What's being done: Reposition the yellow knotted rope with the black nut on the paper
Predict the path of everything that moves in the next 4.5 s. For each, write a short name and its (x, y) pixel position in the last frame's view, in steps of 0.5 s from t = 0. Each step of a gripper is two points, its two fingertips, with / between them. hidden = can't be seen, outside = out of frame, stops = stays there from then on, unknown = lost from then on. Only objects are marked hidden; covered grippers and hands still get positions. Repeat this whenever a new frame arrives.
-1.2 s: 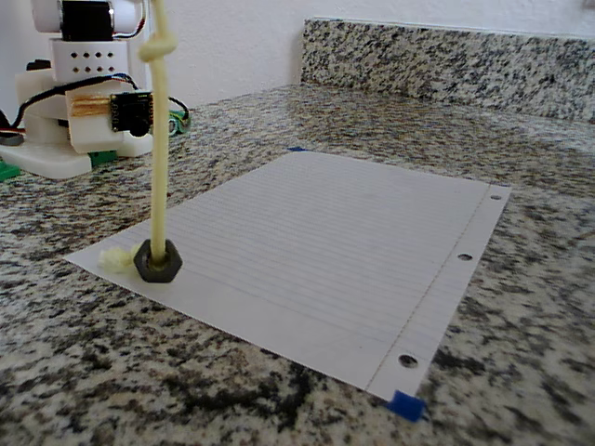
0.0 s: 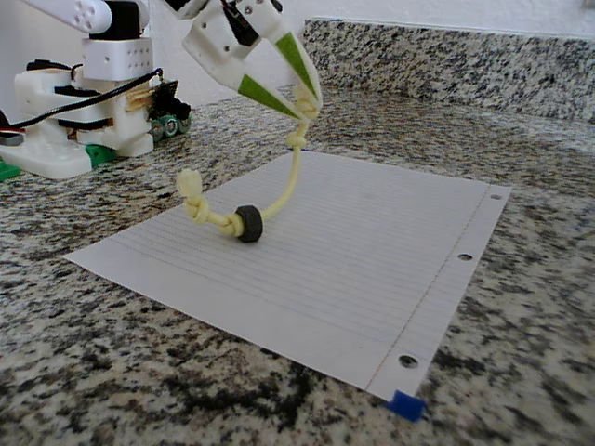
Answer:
yellow knotted rope with black nut: (253, 190) (254, 197) (255, 204) stops
white and green gripper: (308, 122)/(319, 111) (308, 112)/(330, 88) (308, 102)/(340, 65) (261, 138)/(294, 107) (231, 162)/(265, 136) (227, 167)/(260, 144) (222, 172)/(255, 152) (217, 176)/(249, 157) stops

